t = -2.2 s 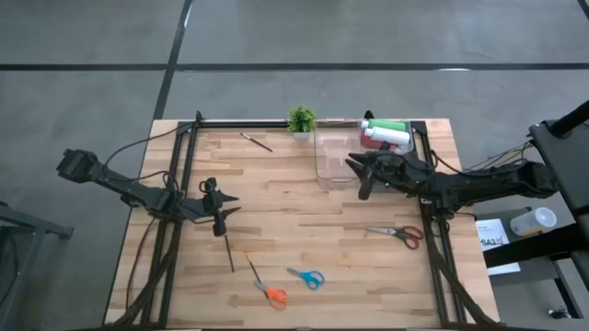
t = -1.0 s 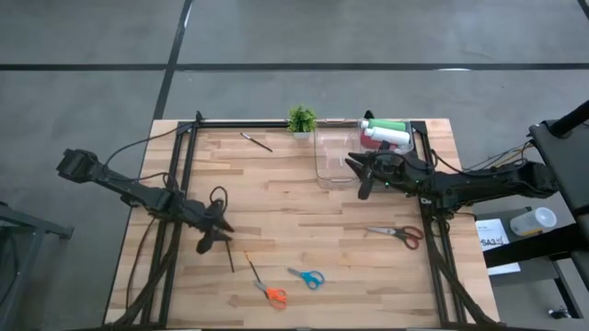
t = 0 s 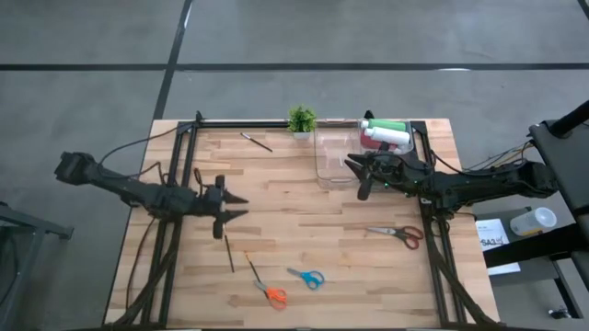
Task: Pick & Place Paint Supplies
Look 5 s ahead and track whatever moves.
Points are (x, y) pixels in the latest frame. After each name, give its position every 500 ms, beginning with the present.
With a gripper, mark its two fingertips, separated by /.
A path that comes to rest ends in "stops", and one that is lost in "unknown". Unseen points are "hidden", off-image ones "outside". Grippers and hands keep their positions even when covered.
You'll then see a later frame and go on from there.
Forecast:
robot's left gripper: (249, 202)/(249, 212) (263, 178)/(266, 185) (270, 168)/(275, 173) (263, 152)/(269, 154) (266, 152)/(272, 154) (267, 152)/(273, 154) (268, 151)/(274, 152) (261, 141)/(267, 142) (253, 140)/(259, 142) (254, 144)/(260, 147) (248, 136)/(254, 139)

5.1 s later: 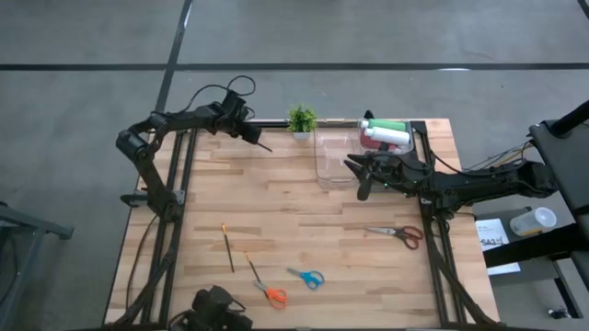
black paintbrush with silver ferrule: (257, 143) (257, 143) (257, 143) (257, 143) (256, 143) (251, 150) (254, 164) (257, 194) (264, 234) (266, 248) (267, 261)
robot's left gripper: (246, 134)/(252, 136) (245, 136)/(252, 139) (247, 143)/(253, 145) (249, 138)/(256, 140) (252, 136)/(258, 138) (248, 146)/(254, 149) (250, 166)/(257, 169) (256, 193)/(264, 197) (264, 228)/(271, 232) (266, 237)/(273, 242) (257, 245)/(265, 248)

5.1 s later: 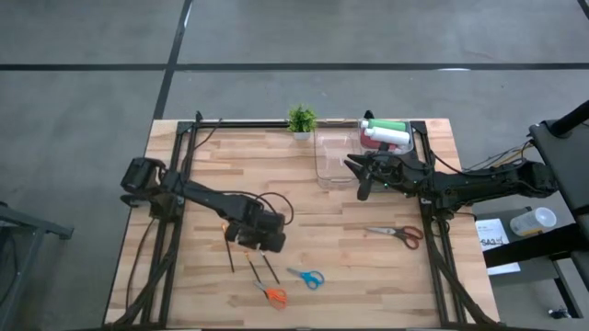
black paintbrush with silver ferrule: (268, 264) (268, 264) (268, 264) (268, 264) (268, 265) (267, 262) (273, 250) (288, 221) (311, 207) (328, 217) (334, 224)
robot's left gripper: (256, 247)/(264, 250) (259, 245)/(268, 243) (257, 250)/(266, 247) (255, 251)/(264, 247) (257, 250)/(260, 248) (260, 248)/(260, 248) (264, 240)/(264, 240) (282, 203)/(283, 203) (308, 177)/(308, 177) (330, 203)/(330, 203) (340, 208)/(341, 208)

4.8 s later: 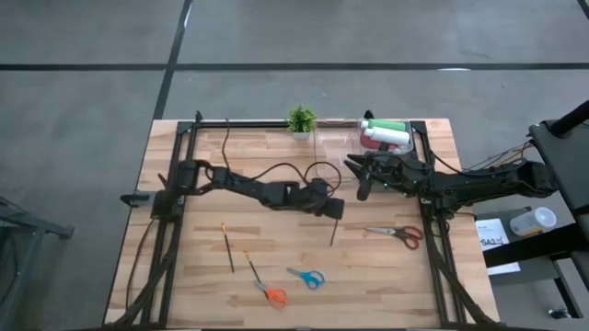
black paintbrush with silver ferrule: (336, 224) (331, 224) (314, 222) stops
robot's left gripper: (339, 208)/(339, 208) (337, 210)/(337, 210) (333, 210)/(333, 210) (339, 201)/(343, 204) (329, 186)/(332, 192) (281, 175)/(283, 182) (248, 190)/(247, 198) (242, 193)/(242, 201) (244, 196)/(243, 203) stops

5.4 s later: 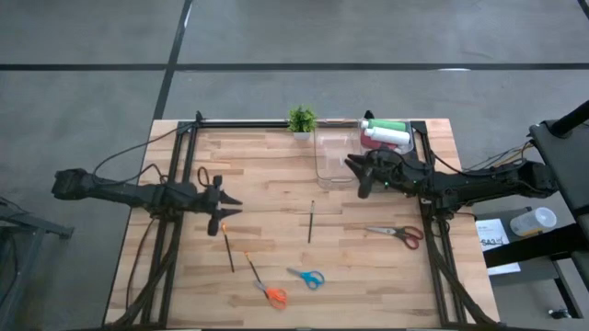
robot's right gripper: (345, 160)/(347, 156) (336, 181)/(338, 178) (321, 198)/(326, 196) (313, 209)/(318, 208) (311, 210)/(316, 209) (309, 209)/(315, 208) (310, 207)/(315, 206) (311, 209)/(316, 209) (313, 209)/(314, 209) stops

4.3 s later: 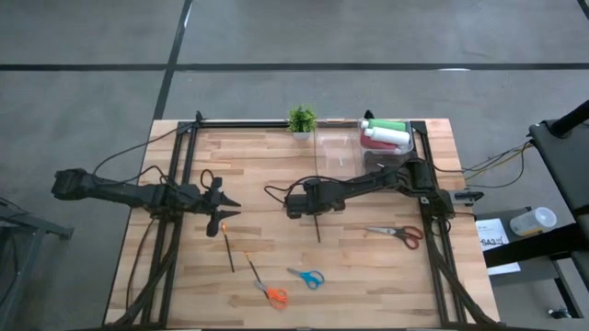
black paintbrush with silver ferrule: (316, 222) (316, 222) (312, 219) (307, 215) (302, 211) hidden hidden hidden hidden hidden hidden
robot's right gripper: (313, 209)/(314, 209) (312, 208)/(312, 208) (310, 205)/(310, 205) (293, 199)/(293, 199) (288, 199)/(288, 199) (310, 193)/(311, 192) (353, 166)/(353, 166) (379, 163)/(379, 163) (388, 167)/(388, 167) (381, 166)/(381, 165) (375, 170)/(375, 170)

